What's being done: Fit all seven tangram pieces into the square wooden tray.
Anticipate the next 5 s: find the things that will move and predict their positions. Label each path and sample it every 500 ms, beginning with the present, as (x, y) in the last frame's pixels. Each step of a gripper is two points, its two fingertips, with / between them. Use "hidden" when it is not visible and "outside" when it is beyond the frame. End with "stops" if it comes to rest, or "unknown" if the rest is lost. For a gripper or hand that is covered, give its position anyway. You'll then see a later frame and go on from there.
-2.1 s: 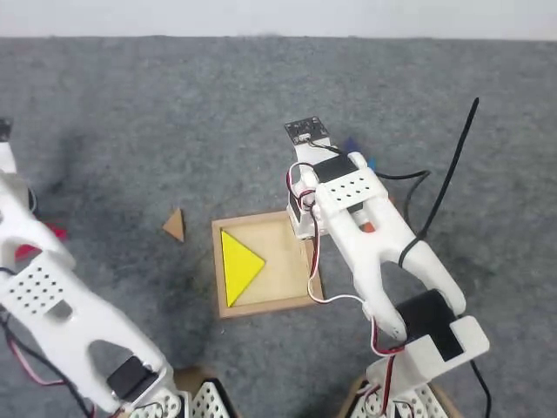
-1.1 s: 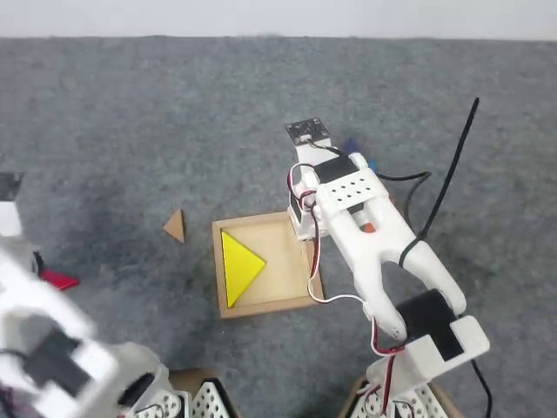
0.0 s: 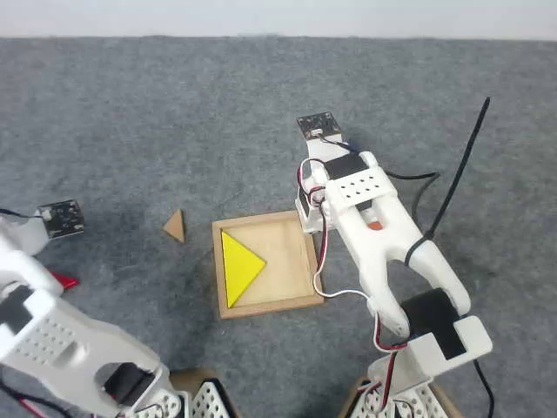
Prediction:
red triangle: (40, 284) (40, 284) (40, 284) (50, 290) (64, 298) (77, 306) (96, 313) (95, 313) (97, 314) (100, 315) (104, 319)
left gripper: (21, 272)/(37, 300) (22, 272)/(38, 301) (23, 272)/(40, 300) (30, 279)/(48, 302) (39, 288)/(59, 303) (48, 296)/(70, 305) (61, 304)/(83, 313) (71, 304)/(97, 321) (78, 305)/(105, 327) (81, 306)/(107, 328) (84, 308)/(109, 332)

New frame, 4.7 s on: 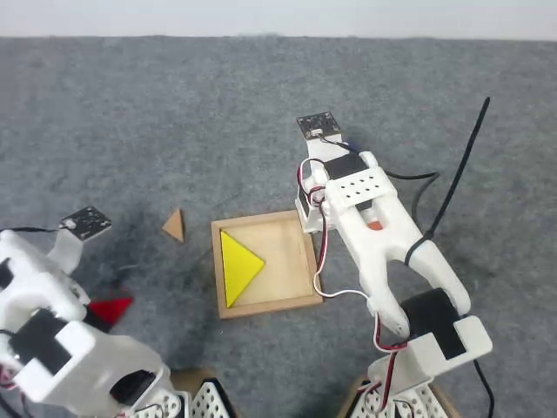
red triangle: (101, 316) (106, 321) (112, 326) (116, 330) (120, 332) (122, 333) (116, 324) hidden hidden (251, 218) hidden
left gripper: (82, 307)/(108, 329) (85, 310)/(110, 335) (88, 313)/(112, 340) (94, 317)/(117, 345) (105, 323)/(124, 347) (112, 327)/(126, 345) (106, 318)/(120, 336) (162, 260)/(174, 280) (214, 212)/(224, 234) (242, 210)/(250, 234) (248, 222)/(256, 246)
right gripper: (322, 217)/(339, 212) (322, 217)/(339, 212) (322, 217)/(339, 212) (322, 217)/(339, 212) (322, 217)/(339, 212) (322, 217)/(339, 212) (322, 217)/(339, 212) (343, 212)/(361, 208) (366, 206)/(384, 205) (390, 202)/(408, 203) (390, 202)/(408, 203)

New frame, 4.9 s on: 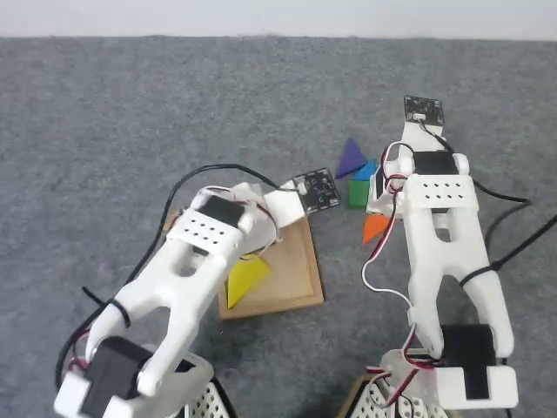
left gripper: (247, 221)/(256, 246) (250, 225)/(257, 250) (251, 228)/(256, 253) (246, 226)/(251, 254) (238, 230)/(252, 255) (196, 228)/(220, 238) (159, 243)/(185, 246) (142, 268)/(167, 271) (137, 264)/(163, 262) (148, 241)/(173, 240) (158, 224)/(182, 224)
right gripper: (390, 202)/(408, 203) (390, 202)/(408, 203) (390, 202)/(408, 203) (390, 202)/(408, 202) (390, 201)/(408, 202) (379, 200)/(398, 200) (367, 195)/(385, 195) (355, 191)/(373, 189) (336, 198)/(354, 194) (336, 210)/(355, 207) (337, 220)/(355, 217)

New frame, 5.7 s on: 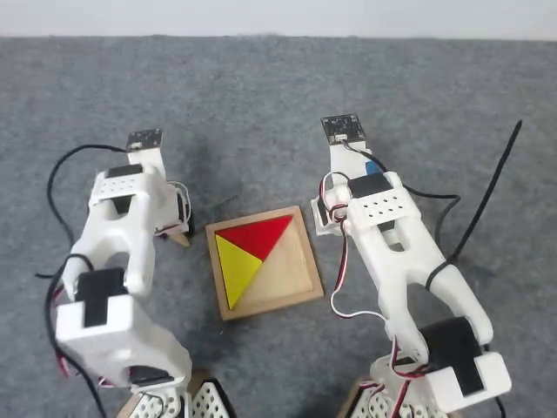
small tan triangle: (177, 233) (177, 227) (177, 223) (177, 222) (177, 222) (177, 222) (180, 223) (182, 224) (181, 221) hidden hidden
left gripper: (164, 234)/(190, 233) (165, 233)/(191, 233) (169, 230)/(189, 232) (168, 223)/(192, 229) (169, 221)/(192, 230) (170, 221)/(194, 230) (172, 220)/(194, 229) (174, 219)/(195, 230) (174, 217)/(193, 228) (198, 235)/(213, 249) (245, 271)/(254, 289)
right gripper: (337, 220)/(355, 217) (337, 220)/(355, 217) (348, 214)/(366, 211) (363, 221)/(382, 219) (366, 223)/(385, 221) (366, 223)/(385, 221) (366, 223)/(385, 221) (366, 223)/(385, 221) (366, 223)/(385, 221) (373, 222)/(391, 221) (385, 219)/(403, 219)

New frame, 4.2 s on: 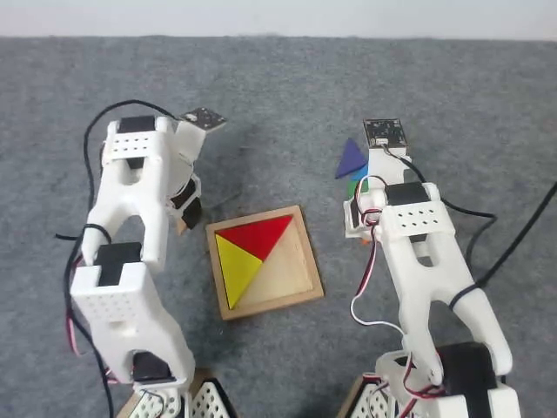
small tan triangle: (180, 219) hidden hidden hidden (258, 290) (258, 290) (253, 294) (249, 298) stops
left gripper: (173, 216)/(191, 227) (220, 252)/(232, 268) (248, 276)/(257, 295) (245, 272)/(256, 291) (189, 262)/(205, 273) (123, 266)/(144, 268) (116, 268)/(138, 269) stops
right gripper: (366, 223)/(385, 221) (378, 221)/(397, 220) (385, 219)/(403, 219) (385, 219)/(403, 219) (344, 245)/(361, 240) (285, 280)/(299, 269) (270, 291)/(282, 280) (267, 292)/(279, 280) (314, 251)/(329, 242) (344, 207)/(363, 201) (347, 189)/(371, 184)

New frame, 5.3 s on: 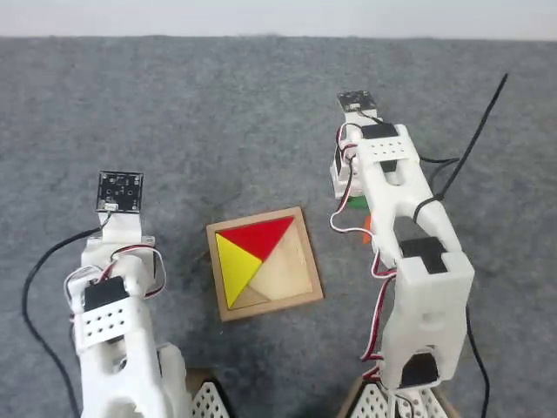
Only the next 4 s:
green square: (360, 194) (360, 193) (358, 194) hidden (353, 196) (352, 194) (352, 195) (344, 211) (336, 226)
right gripper: (345, 192)/(372, 186) (344, 196)/(373, 185) (342, 197)/(373, 189) (349, 200)/(379, 191) (334, 199)/(366, 189) (333, 197)/(366, 187) (335, 197)/(365, 190) (328, 212)/(357, 204) (320, 228)/(349, 218)

